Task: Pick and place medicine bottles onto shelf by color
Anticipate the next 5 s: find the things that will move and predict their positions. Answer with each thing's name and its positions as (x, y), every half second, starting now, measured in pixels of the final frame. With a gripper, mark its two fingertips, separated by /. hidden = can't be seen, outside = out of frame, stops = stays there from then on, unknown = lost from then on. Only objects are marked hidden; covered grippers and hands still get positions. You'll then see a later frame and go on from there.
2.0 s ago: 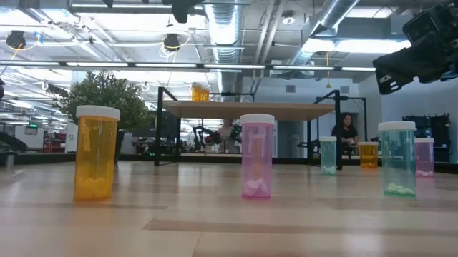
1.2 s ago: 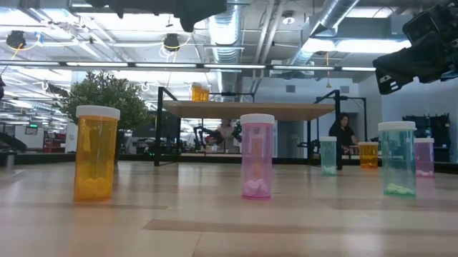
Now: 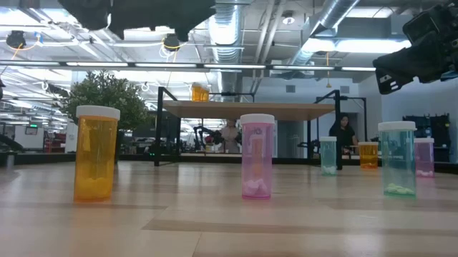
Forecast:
robot's left gripper: (214, 11)/(214, 4) (209, 2)/outside outside outside outside outside (173, 1)/outside (146, 16)/(146, 9) (130, 20)/(128, 13) (130, 29)/(129, 22) (126, 75)/(125, 69)
robot's right gripper: (378, 62)/(373, 65) (367, 55)/(364, 58) (367, 8)/(364, 12) (352, 11)/(350, 16) (355, 18)/(353, 22) (358, 53)/(358, 57) (341, 61)/(340, 64) (341, 87)/(340, 90) (337, 105)/(334, 111) (331, 118)/(327, 126) (328, 135)/(324, 140)

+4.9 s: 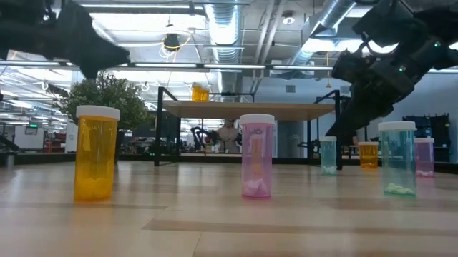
teal pill bottle: (328, 156) (328, 156) (328, 156) (328, 156) (316, 140) (289, 107) (269, 94) (248, 80) (236, 98) (233, 101) (233, 101)
robot's left gripper: (129, 62)/(128, 56) (109, 106)/(108, 101) stops
robot's right gripper: (330, 132)/(326, 138) (322, 140)/(322, 145) (319, 137)/(320, 143) (320, 138)/(320, 143) (319, 137)/(319, 140) (278, 81)/(280, 86) (264, 46)/(266, 50) (245, 67)/(247, 70) (233, 89)/(235, 92) (229, 89)/(232, 92) (232, 82)/(236, 86)

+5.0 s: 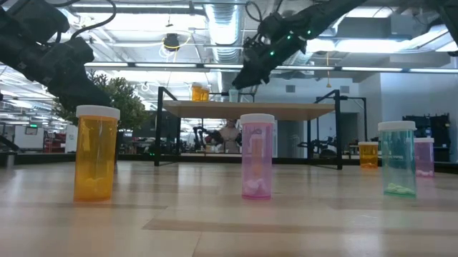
pink pill bottle: (424, 158) (424, 158) (424, 158) (424, 158) (424, 158) (424, 158) (424, 158) (424, 158) (424, 158) (424, 158) (413, 147)
robot's right gripper: (232, 82)/(236, 86) (270, 49)/(272, 57) (326, 59)/(327, 69) (372, 102)/(376, 110) (399, 115)/(404, 120) (397, 108)/(401, 112) (406, 116)/(413, 119) (415, 132)/(420, 135) (415, 135)/(421, 137) (416, 142)/(421, 143) (418, 143)/(422, 143)

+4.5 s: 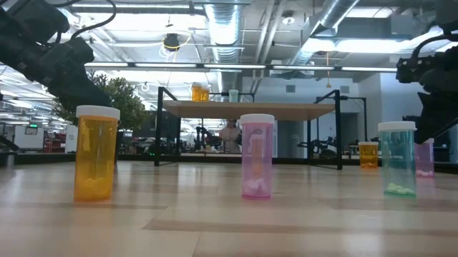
pink pill bottle: (424, 158) (413, 147) (402, 137) (382, 123) (323, 93) (265, 64) (262, 87) (261, 100) (262, 102) stops
robot's right gripper: (416, 142)/(421, 143) (418, 143)/(422, 143) (415, 141)/(418, 142) (372, 103)/(375, 105) (302, 50)/(304, 56) (268, 52)/(271, 57) (260, 82)/(263, 84) (259, 93)/(262, 95) (260, 91)/(264, 95) (262, 79)/(267, 84) (291, 64)/(295, 71)

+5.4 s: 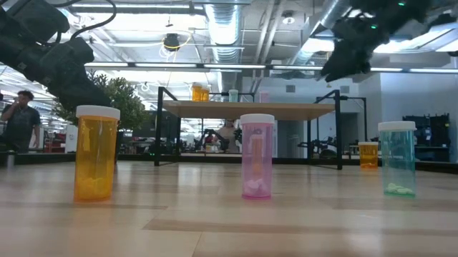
teal pill bottle: (233, 101) (233, 101) (232, 101) (231, 101) (230, 101) (223, 101) stops
pink pill bottle: (263, 103) (263, 103) (262, 103) (262, 103) (260, 103) (254, 102) stops
wooden shelf with black frame: (248, 123) (247, 123) (246, 123) (246, 123) (244, 123) (236, 123) stops
orange pill bottle: (196, 94) (196, 94) (195, 94) (195, 94) (194, 94) (186, 94) stops
orange pill bottle: (205, 97) (204, 97) (203, 97) (203, 97) (201, 97) (195, 97) stops
robot's right gripper: (320, 74)/(326, 81) (325, 83)/(331, 91) (324, 87)/(330, 95) (328, 94)/(335, 100) (320, 75)/(325, 85) (319, 74)/(325, 83) (327, 83)/(326, 94) (321, 98)/(323, 107) (317, 99)/(318, 108) (328, 107)/(329, 119) (336, 115)/(337, 128)

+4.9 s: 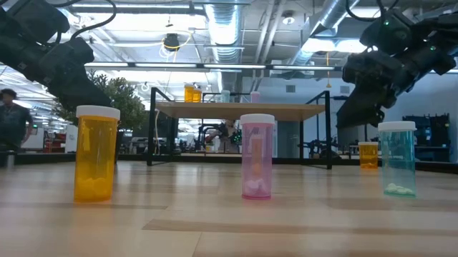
robot's right gripper: (336, 115)/(337, 128) (358, 140)/(361, 149) (370, 151)/(376, 158) (359, 135)/(367, 144) (362, 114)/(376, 113) (361, 126)/(377, 127) (361, 130)/(377, 130) (357, 129)/(375, 129) (352, 139)/(380, 140) (352, 151)/(377, 151) (356, 150)/(373, 150)

